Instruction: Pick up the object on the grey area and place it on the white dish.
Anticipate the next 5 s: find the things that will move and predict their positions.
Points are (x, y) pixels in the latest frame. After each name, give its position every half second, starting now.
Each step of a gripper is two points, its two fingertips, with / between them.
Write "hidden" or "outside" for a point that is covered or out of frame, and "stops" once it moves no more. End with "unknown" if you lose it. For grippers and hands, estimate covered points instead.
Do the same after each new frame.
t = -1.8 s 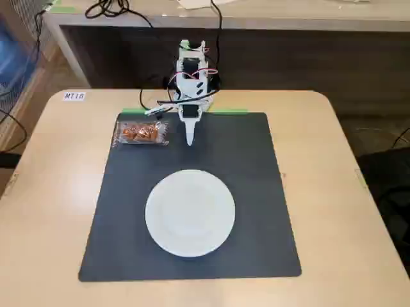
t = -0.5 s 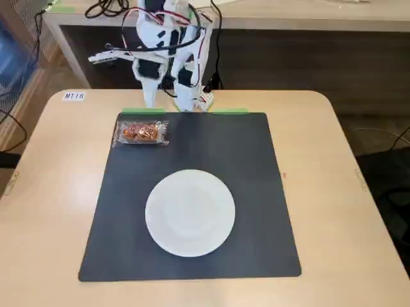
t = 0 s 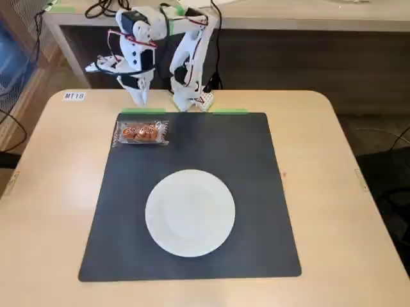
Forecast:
white robot gripper: (142, 106)/(144, 104) (145, 109)/(147, 106) (145, 108)/(147, 105) (142, 112)/(145, 102) (140, 126)/(146, 106) (139, 133)/(147, 109) (137, 140)/(147, 113) (138, 146)/(150, 116) (137, 151)/(150, 119) (137, 156)/(148, 122) (143, 144)/(147, 126)

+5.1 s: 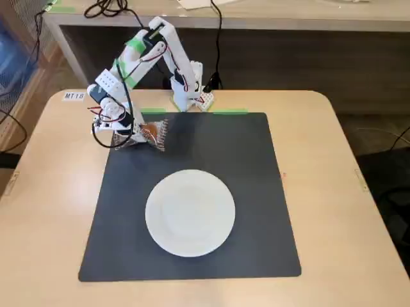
brown pastry in clear wrapper: (141, 133) (140, 130) (141, 140) (171, 175) (190, 197) (199, 208) stops
white robot gripper: (144, 139)/(147, 127) (143, 138)/(146, 126) (143, 149)/(146, 136) (174, 185)/(175, 171) (192, 207)/(192, 191) (199, 220)/(199, 200) (197, 209)/(197, 187) (196, 171)/(196, 156) (194, 132)/(194, 126) (193, 131)/(193, 126) (193, 138)/(193, 134)

